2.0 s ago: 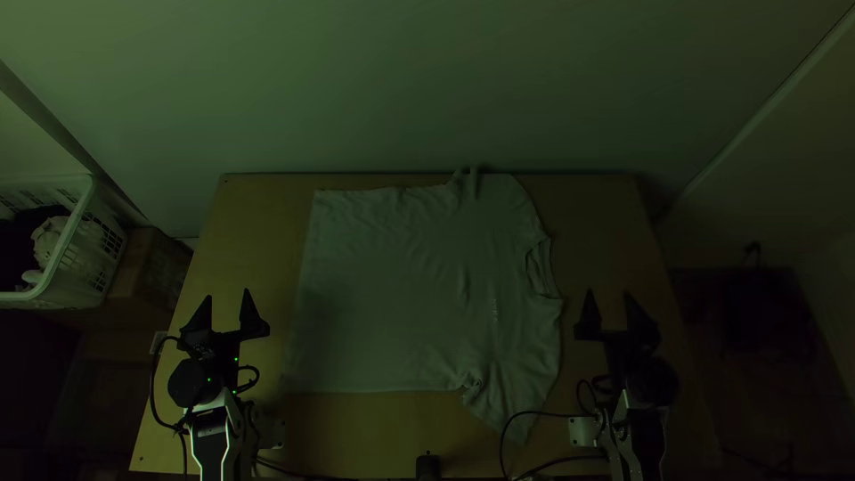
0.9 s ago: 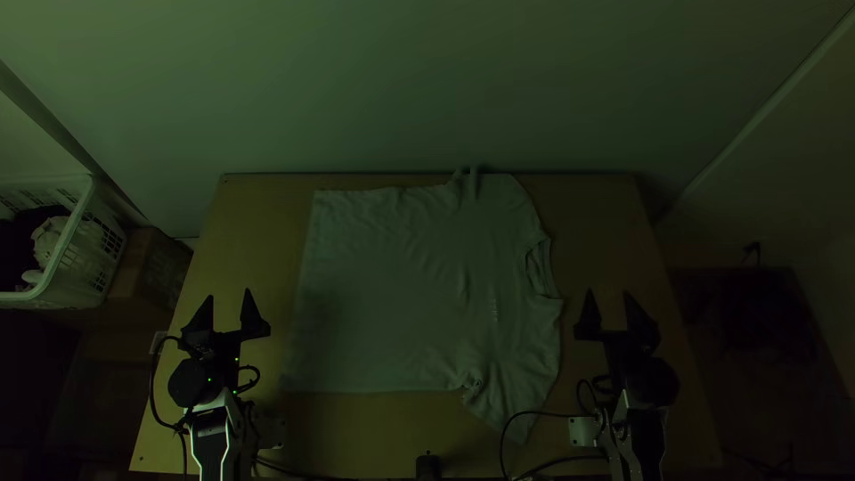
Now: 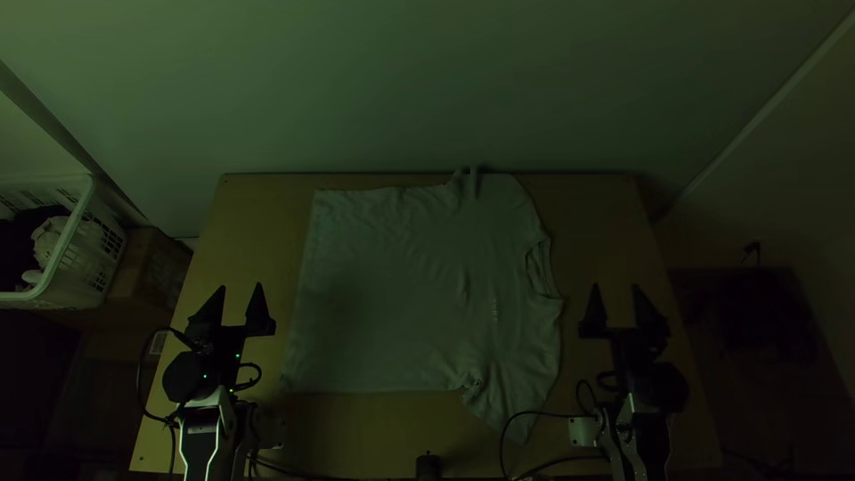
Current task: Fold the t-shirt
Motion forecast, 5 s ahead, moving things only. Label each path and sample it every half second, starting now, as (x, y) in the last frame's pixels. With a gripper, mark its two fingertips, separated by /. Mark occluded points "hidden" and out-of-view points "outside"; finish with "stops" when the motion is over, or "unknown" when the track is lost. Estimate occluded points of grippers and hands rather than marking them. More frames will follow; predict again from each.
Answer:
robot's left gripper: (224, 286)/(264, 283) (203, 236)/(247, 232) (205, 175)/(250, 170) (243, 153)/(282, 149) (277, 162)/(312, 159) (293, 190)/(324, 187) (303, 193)/(333, 192) (301, 188)/(331, 187) (300, 193)/(330, 192) stops
robot's right gripper: (591, 282)/(634, 283) (615, 235)/(663, 235) (611, 171)/(661, 172) (584, 144)/(628, 145) (552, 151)/(589, 153) (535, 155)/(570, 158) (533, 156)/(567, 160) (534, 161)/(567, 166) (534, 157)/(566, 162) (532, 154)/(563, 160) (523, 170)/(552, 176)

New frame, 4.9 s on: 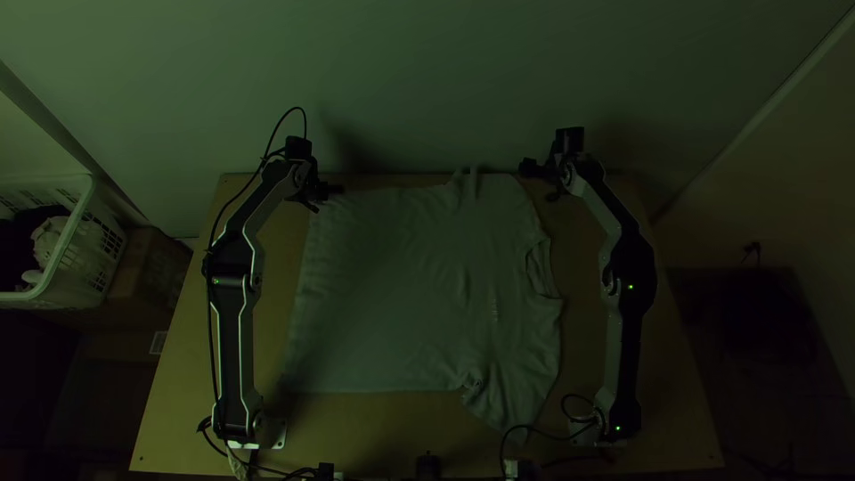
light grey t-shirt: (427, 295) (427, 295) (427, 295) (427, 295) (427, 295) (428, 297) (429, 302) (430, 311) (430, 319) stops
robot's left gripper: (305, 196)/(336, 196) (304, 197)/(335, 197) (302, 198)/(333, 198) (298, 198)/(329, 197) (293, 195)/(324, 193) (286, 184)/(318, 180) (279, 201)/(312, 196) (272, 220)/(307, 215) (271, 248)/(305, 244) (274, 262)/(307, 259) (285, 275)/(316, 271)
robot's right gripper: (525, 167)/(554, 173) (512, 183)/(541, 188) (504, 186)/(532, 190) (503, 186)/(532, 190) (519, 182)/(549, 187) (525, 186)/(557, 190) (526, 202)/(559, 204) (529, 222)/(564, 223) (530, 248)/(565, 249) (531, 268)/(565, 268) (545, 270)/(583, 271)

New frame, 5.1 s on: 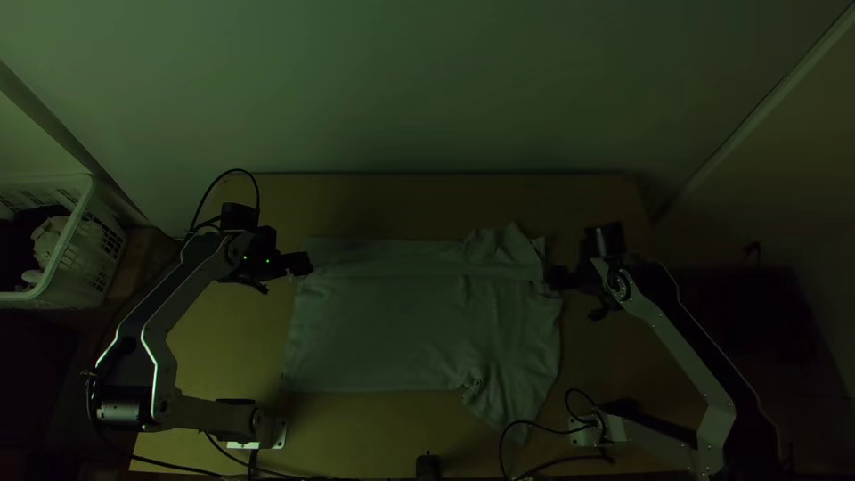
light grey t-shirt: (430, 319) (430, 319) (430, 319) (430, 319) (430, 319) (430, 319) (430, 319) (430, 318) (431, 311) (432, 299) (431, 288)
robot's left gripper: (282, 274)/(314, 269) (257, 311)/(294, 312) (255, 355)/(292, 365) (255, 365)/(288, 383) (262, 369)/(291, 391) (271, 366)/(297, 391) (272, 366)/(298, 391) (272, 364)/(298, 389) (271, 347)/(300, 367) (266, 321)/(298, 336) (284, 302)/(284, 302)
robot's right gripper: (550, 275)/(588, 276) (562, 303)/(604, 304) (547, 344)/(587, 349) (543, 354)/(582, 359) (541, 359)/(580, 364) (534, 379)/(572, 382) (528, 391)/(566, 390) (521, 391)/(559, 388) (521, 361)/(558, 361) (528, 341)/(564, 345) (533, 309)/(569, 316)

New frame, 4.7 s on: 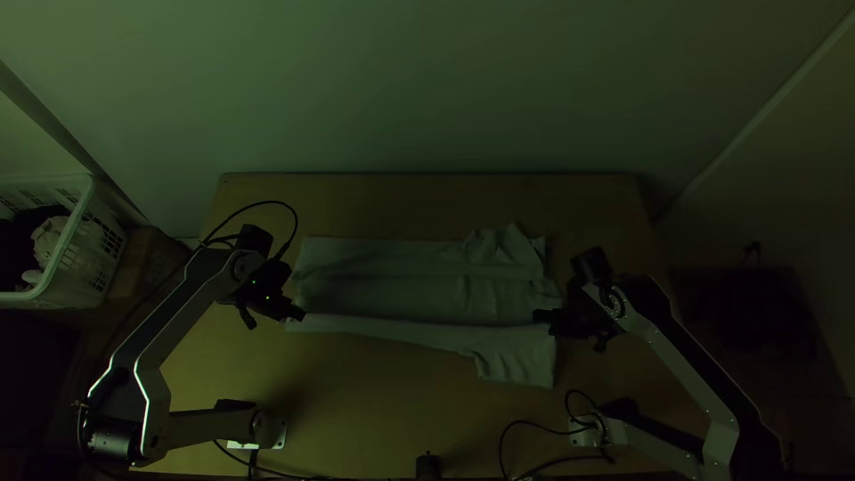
light grey t-shirt: (433, 294) (431, 284) (429, 278) (428, 273) (427, 272) (426, 271) (426, 271) (426, 271) (426, 271) (425, 271) (404, 271)
robot's left gripper: (283, 315)/(283, 315) (284, 289)/(289, 291) (292, 273)/(292, 273) (298, 256)/(298, 256) (283, 247)/(314, 257) (281, 243)/(310, 242) (280, 263)/(304, 255) (282, 272)/(304, 264) (308, 268)/(330, 263) (316, 271)/(341, 268) (287, 276)/(315, 269)
robot's right gripper: (530, 329)/(567, 334) (533, 300)/(569, 307) (529, 273)/(564, 281) (525, 255)/(558, 263) (523, 244)/(555, 252) (541, 224)/(574, 232) (580, 189)/(617, 201) (586, 193)/(624, 206) (591, 191)/(629, 203) (588, 201)/(626, 213) (586, 206)/(622, 217)

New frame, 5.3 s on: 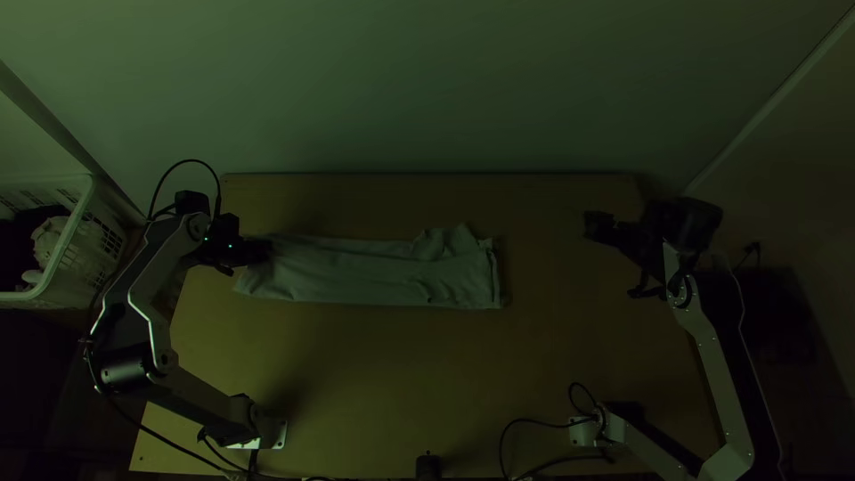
light grey t-shirt: (373, 270) (330, 270) (324, 266) (350, 266) (369, 267) (376, 268) (383, 270) stops
robot's left gripper: (250, 263)/(281, 256) (199, 263)/(235, 258) (202, 235)/(242, 240) (250, 221)/(291, 235) (330, 222)/(365, 239) (386, 245)/(418, 265) (425, 258)/(459, 274) (362, 200)/(402, 208) (245, 168)/(293, 168) (189, 208)/(240, 205) (180, 263)/(231, 259)
robot's right gripper: (582, 209)/(618, 220) (580, 211)/(616, 222) (582, 212)/(618, 223) (581, 214)/(617, 225) (584, 218)/(620, 229) (580, 234)/(615, 244) (572, 242)/(605, 252) (585, 219)/(622, 226) (647, 183)/(694, 189) (683, 226)/(740, 227) (664, 273)/(719, 271)

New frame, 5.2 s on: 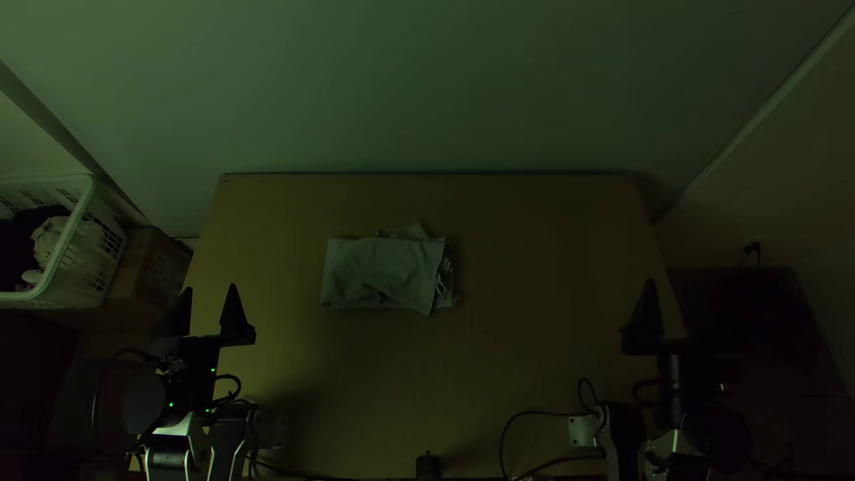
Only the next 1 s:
robot's left gripper: (191, 283)/(240, 279) (220, 295)/(263, 290) (221, 298)/(263, 294)
robot's right gripper: (649, 276)/(700, 275) (602, 280)/(642, 283) (609, 286)/(646, 297)

